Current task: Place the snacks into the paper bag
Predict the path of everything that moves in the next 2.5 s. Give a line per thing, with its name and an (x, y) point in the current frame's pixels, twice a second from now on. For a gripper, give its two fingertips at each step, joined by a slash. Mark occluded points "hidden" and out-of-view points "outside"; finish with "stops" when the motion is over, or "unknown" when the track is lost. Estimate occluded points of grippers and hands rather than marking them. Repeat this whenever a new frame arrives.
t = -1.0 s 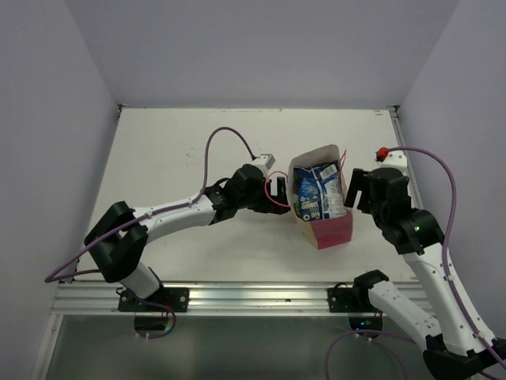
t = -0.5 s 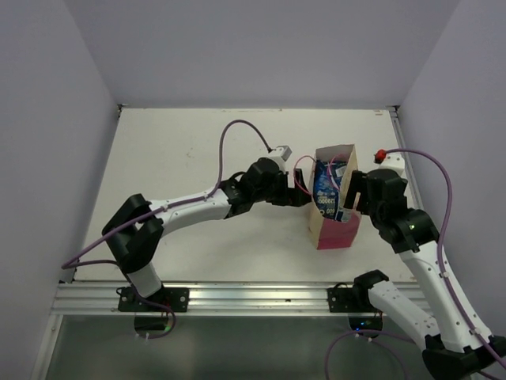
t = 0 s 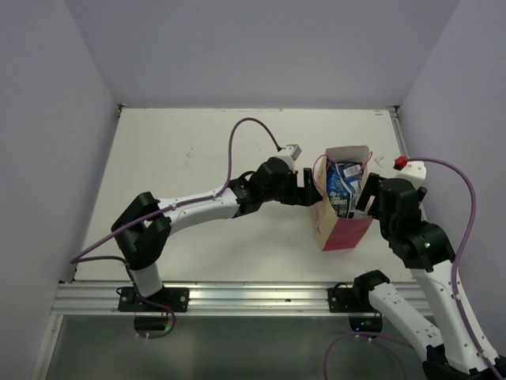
robot's left gripper: (298, 195)/(320, 198) (285, 187)/(310, 191) (253, 177)/(280, 181) (184, 173)/(215, 175) (136, 189)/(168, 187) (123, 195)/(155, 190)
robot's right gripper: (366, 194)/(395, 202) (381, 189)/(412, 198) (398, 192)/(436, 202) (414, 212)/(453, 222) (411, 218)/(448, 228) (395, 213)/(431, 220)

